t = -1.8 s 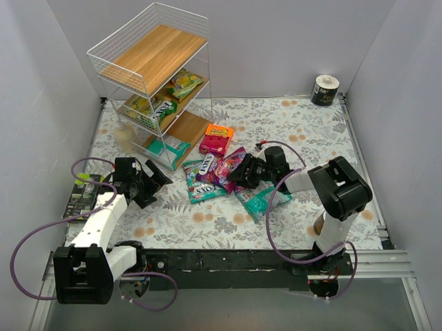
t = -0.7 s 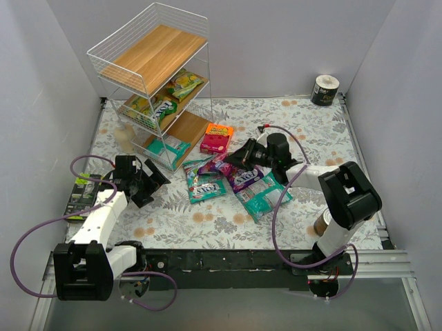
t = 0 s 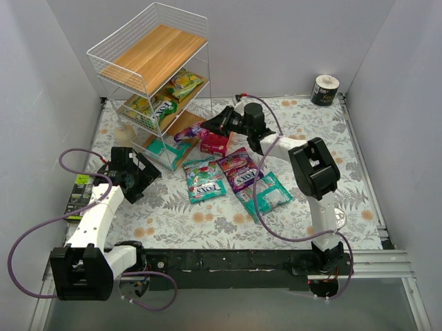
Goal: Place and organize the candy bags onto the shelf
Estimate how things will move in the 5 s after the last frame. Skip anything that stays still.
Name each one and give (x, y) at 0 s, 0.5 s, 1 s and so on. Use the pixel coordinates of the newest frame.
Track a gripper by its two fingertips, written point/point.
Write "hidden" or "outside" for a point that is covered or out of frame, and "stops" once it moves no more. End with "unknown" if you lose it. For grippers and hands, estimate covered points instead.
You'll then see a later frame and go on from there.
purple candy bag: (193, 132) (180, 124) (178, 129) (177, 131) (176, 134) (165, 141) (163, 143) (165, 142) (171, 140) stops
orange and pink box: (217, 141) (216, 141) (215, 142) (217, 142) (218, 142) (214, 144) (213, 145) (218, 146) (223, 147) (230, 144) (243, 137)
robot's right gripper: (201, 125)/(201, 126) (188, 119)/(188, 119) (183, 130)/(183, 130) (184, 133)/(185, 134) (184, 138)/(184, 139) (174, 148)/(174, 149) (173, 148)/(175, 150) (175, 146)/(182, 150) (184, 146)/(192, 150) (198, 143)/(208, 145) (216, 137)/(226, 136)

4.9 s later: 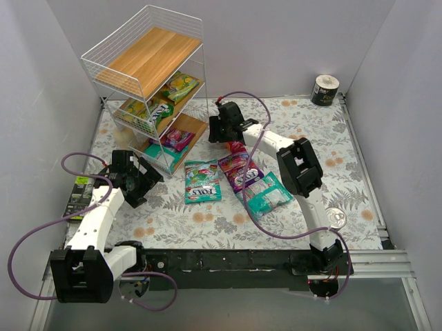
teal Fox's candy bag: (202, 181) (202, 181) (202, 181) (202, 181) (203, 183) (203, 183) (203, 182) (202, 181) (210, 181) (214, 208) (218, 219)
orange and pink box: (238, 141) (258, 126) (267, 119) stops
robot's left gripper: (146, 199)/(162, 180) (146, 199)/(162, 180) (152, 203)/(167, 185) (161, 202)/(171, 188) (160, 202)/(171, 189) (160, 202)/(171, 189) (149, 198)/(165, 181) (140, 193)/(157, 174) (147, 195)/(163, 178) (160, 203)/(174, 186) (177, 215)/(191, 199)
robot's right gripper: (210, 139)/(221, 139) (242, 127)/(252, 128) (220, 146)/(230, 146) (195, 183)/(198, 183) (206, 199)/(209, 199) (217, 198)/(230, 196) (201, 198)/(214, 208) (199, 195)/(204, 203) (218, 199)/(218, 199) (237, 221)/(237, 221) (237, 220)/(246, 218)

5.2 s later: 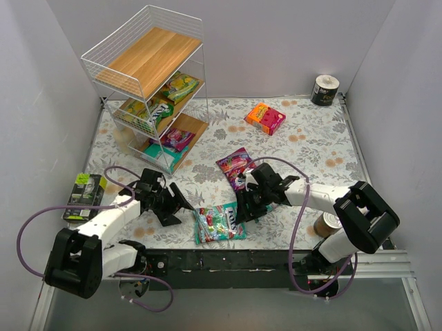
teal Fox's candy bag: (220, 223) (216, 224) (217, 225) (218, 210) (198, 138) (185, 129) (182, 122) stops
robot's left gripper: (181, 221)/(193, 209) (191, 227)/(199, 220) (195, 230)/(200, 225) (176, 210)/(193, 196) (149, 210)/(165, 191) (138, 213)/(154, 192) stops
robot's right gripper: (235, 223)/(244, 220) (226, 222)/(232, 221) (221, 224)/(225, 223) (225, 212)/(225, 212) (205, 136)/(205, 136) (192, 127)/(192, 127) (189, 120)/(189, 120) (191, 122)/(191, 122) (190, 123)/(194, 127) (198, 127)/(200, 129) (194, 125)/(195, 125)

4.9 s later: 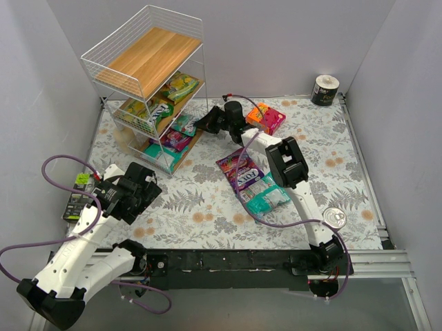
purple candy bag: (173, 139) (172, 139) (172, 139) (172, 139) (172, 139) (172, 139) (172, 139) (172, 139) (175, 140) (180, 140) (185, 141)
teal Fox's candy bag: (182, 123) (184, 124) (184, 124) (184, 124) (186, 125) (186, 125) (186, 125) (186, 125) (191, 126) (199, 128) (207, 130)
white wire shelf with wooden tiers: (154, 97) (154, 97) (154, 97) (154, 97) (154, 97) (154, 97) (154, 97) (154, 97) (160, 97) (169, 97) (178, 98)
robot's left gripper: (136, 212)/(155, 193) (136, 212)/(154, 193) (133, 208)/(152, 187) (129, 190)/(147, 166) (114, 149)/(131, 128) (114, 155)/(127, 131) (136, 173)/(148, 150) (141, 179)/(152, 157) stops
robot's right gripper: (195, 125)/(195, 125) (198, 130)/(203, 134) (192, 116)/(200, 122) (187, 129)/(193, 134) (199, 127)/(207, 131) (204, 123)/(216, 122) (201, 101)/(214, 97) (205, 101)/(211, 100) (207, 101)/(207, 101) (219, 109)/(219, 109) (229, 116)/(234, 115)

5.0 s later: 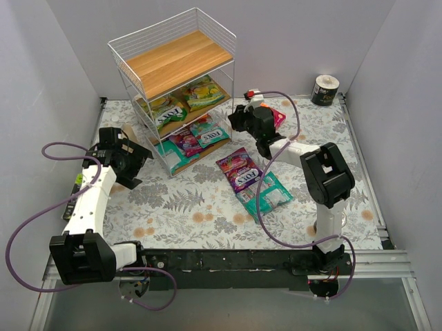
robot's left gripper: (141, 180)/(151, 158) (140, 184)/(152, 161) (143, 191)/(156, 169) (142, 185)/(154, 162) stops
robot's right gripper: (229, 116)/(234, 115) (213, 129)/(221, 127) (195, 128)/(201, 132) (186, 120)/(191, 125) (181, 123)/(185, 128) (181, 115)/(183, 121) (182, 116)/(182, 116) (185, 115)/(185, 118) (186, 113)/(187, 117) (184, 114)/(185, 118) (180, 116)/(183, 119)

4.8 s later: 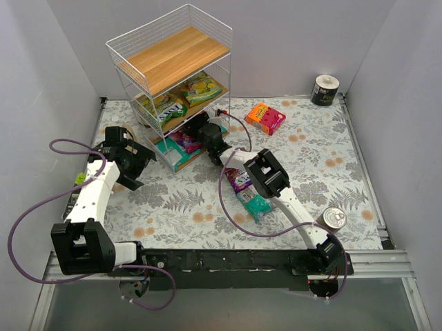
robot's right gripper: (181, 115)/(183, 119) (178, 114)/(181, 117) (180, 120)/(180, 120) (181, 118)/(186, 121) (182, 103)/(188, 113) (186, 114)/(191, 123) (188, 118)/(189, 120) (189, 115)/(189, 115) (190, 121)/(190, 121) (197, 117)/(197, 117) (192, 111)/(200, 122)

